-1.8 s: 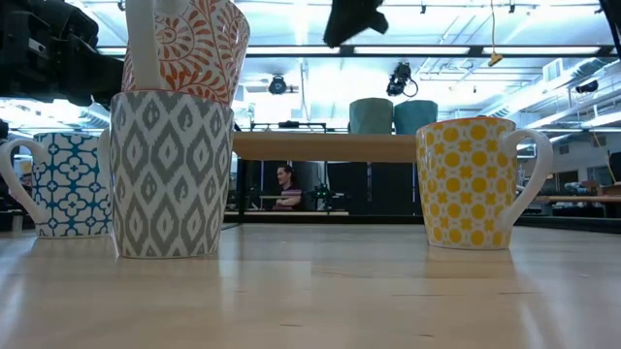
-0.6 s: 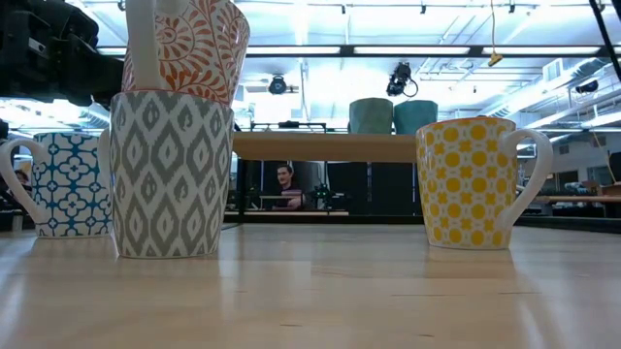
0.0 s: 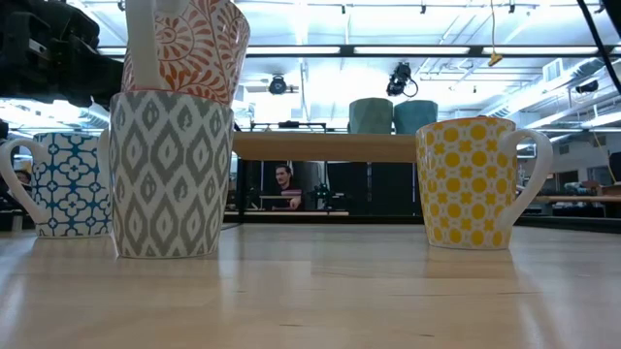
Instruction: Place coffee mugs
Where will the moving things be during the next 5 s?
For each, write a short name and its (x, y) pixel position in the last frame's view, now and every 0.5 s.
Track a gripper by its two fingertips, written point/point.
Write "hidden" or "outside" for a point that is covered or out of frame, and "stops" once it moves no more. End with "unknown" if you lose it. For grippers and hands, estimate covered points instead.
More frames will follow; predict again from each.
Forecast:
orange floral mug: (182, 66) (182, 66) (185, 67) (188, 68) (194, 56) (206, 41) (256, 19) (329, 16) (374, 7) (413, 34) (428, 78)
robot's right gripper: outside outside (219, 14)/(212, 23) (217, 15)/(212, 21) (217, 18)/(214, 22) outside outside outside outside outside/(428, 1) (440, 57)/(438, 58)

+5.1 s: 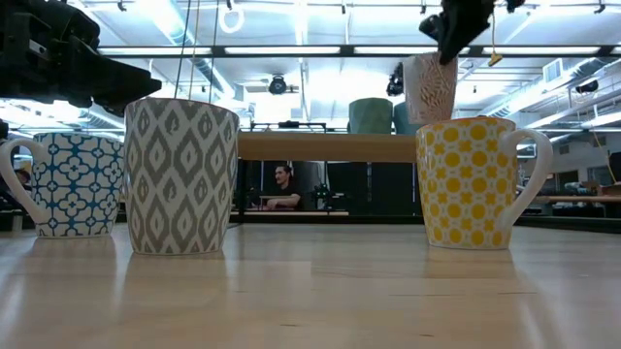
orange floral mug: (430, 87) (430, 100) (429, 107) stops
robot's right gripper: (441, 66)/(439, 67) (440, 79)/(438, 80) (438, 88)/(435, 89) (437, 89)/(435, 90) (436, 86)/(434, 87) (441, 86)/(438, 87) (441, 87)/(437, 88) (441, 88)/(435, 91) (438, 81)/(432, 83) (427, 55)/(423, 58) (426, 12)/(422, 22)

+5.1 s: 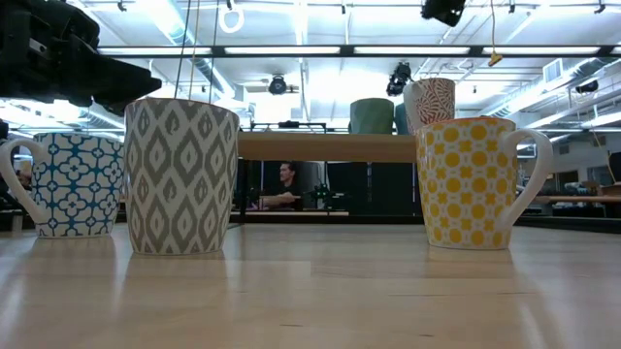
robot's left gripper: (160, 83)/(150, 75) (154, 40)/(142, 23) (103, 17)/outside outside outside outside outside outside outside outside outside
robot's right gripper: (427, 5)/(424, 16) outside outside outside stops

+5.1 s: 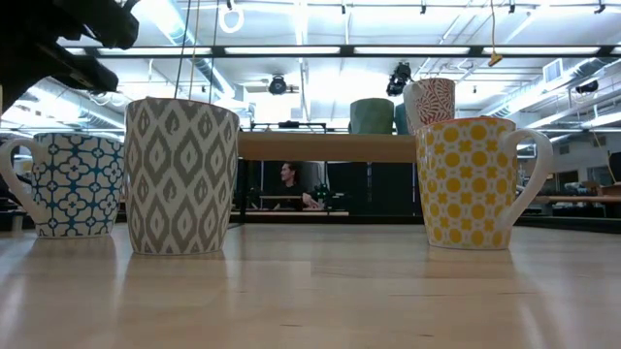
solid yellow mug: (0, 145) (2, 158) (4, 164) (4, 166) (4, 167) (4, 167) (4, 167) (4, 167) (4, 166) (6, 165) hidden
robot's left gripper: outside outside outside (16, 135)/outside (12, 32)/outside outside outside outside outside outside outside

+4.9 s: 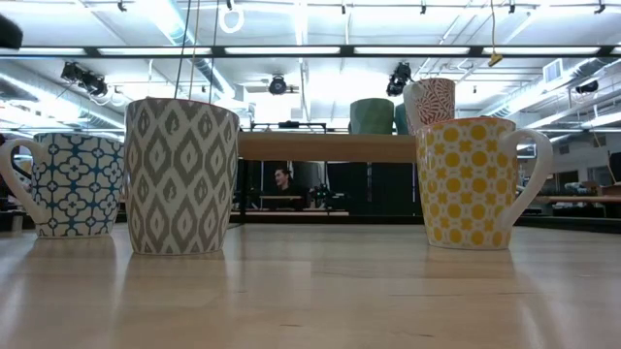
solid yellow mug: hidden (15, 41) (194, 36) (278, 66) (304, 99) (310, 112) (313, 113) (318, 113) (321, 112) (322, 114) (325, 115)
robot's left gripper: outside outside outside (261, 58)/(260, 58) (287, 88)/(286, 88) (292, 111)/(290, 111) (295, 109)/(292, 110) (304, 107)/(301, 108) (306, 106)/(303, 107) (310, 103)/(305, 106) (317, 100)/(310, 103)

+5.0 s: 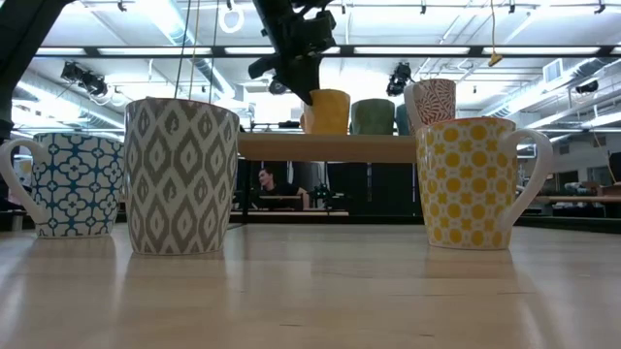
robot's left gripper: (317, 100)/(310, 103) (317, 99)/(312, 102) (326, 91)/(321, 95) (340, 79)/(334, 84) (326, 91)/(321, 94) (331, 102)/(327, 105) (333, 102)/(330, 105) (332, 102)/(329, 105) (336, 85)/(334, 89) (297, 48)/(295, 44) (206, 32)/(197, 24)

